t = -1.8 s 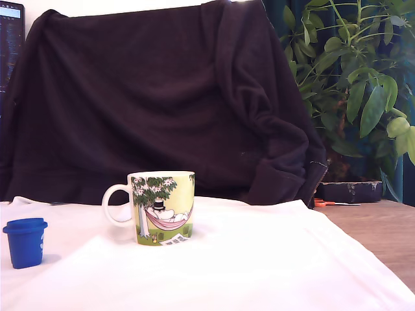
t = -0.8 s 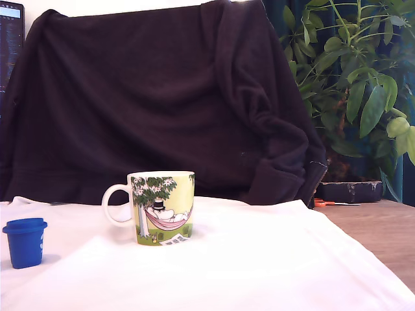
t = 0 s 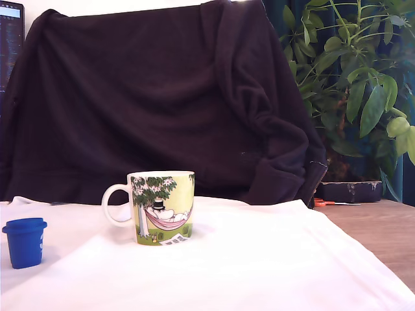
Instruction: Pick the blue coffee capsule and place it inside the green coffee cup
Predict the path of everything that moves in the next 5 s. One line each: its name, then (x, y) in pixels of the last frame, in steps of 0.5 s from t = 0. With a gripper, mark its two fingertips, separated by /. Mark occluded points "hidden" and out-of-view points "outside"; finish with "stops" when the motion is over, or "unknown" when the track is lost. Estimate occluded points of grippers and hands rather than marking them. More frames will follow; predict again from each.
blue coffee capsule: (26, 246) (26, 246) (26, 246) (60, 203) (101, 152) (125, 141) (141, 151) hidden hidden hidden hidden
round blue capsule lid: (25, 225) (25, 225) (25, 225) (57, 185) (94, 138) (118, 127) (134, 138) (124, 178) (99, 235) (90, 255) (90, 255)
gripper: outside (11, 214)/(50, 205) (12, 245)/(50, 242) (29, 240)/(48, 238) (100, 143)/(116, 137) (145, 126)/(161, 116) (149, 156)/(166, 147) (137, 165)/(159, 156) (154, 121)/(161, 117) (107, 94)/(107, 94) (97, 141)/(97, 141)

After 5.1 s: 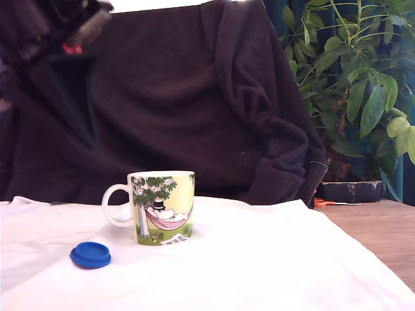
round blue capsule lid: (90, 255) (90, 255) (90, 255) (97, 257) (104, 259) (112, 262) (120, 264) (126, 262) (132, 258) (134, 247) (129, 210)
gripper: (97, 152)/(97, 152) (75, 215)/(95, 206) (73, 245)/(119, 227) (82, 252)/(126, 231) (90, 259)/(134, 234) (97, 257)/(136, 234) (103, 273)/(139, 254) (115, 271)/(124, 266) (123, 265)/(128, 262) (122, 250)/(126, 247) (112, 210)/(117, 207)

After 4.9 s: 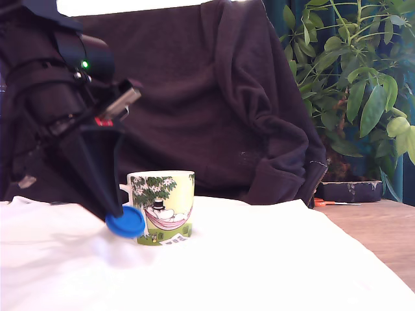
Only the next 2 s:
round blue capsule lid: (125, 222) (143, 166) (139, 165) hidden hidden
gripper: (113, 223)/(118, 219) (133, 168)/(137, 165) (131, 167)/(135, 165) (128, 169)/(137, 163) (128, 162)/(135, 159)

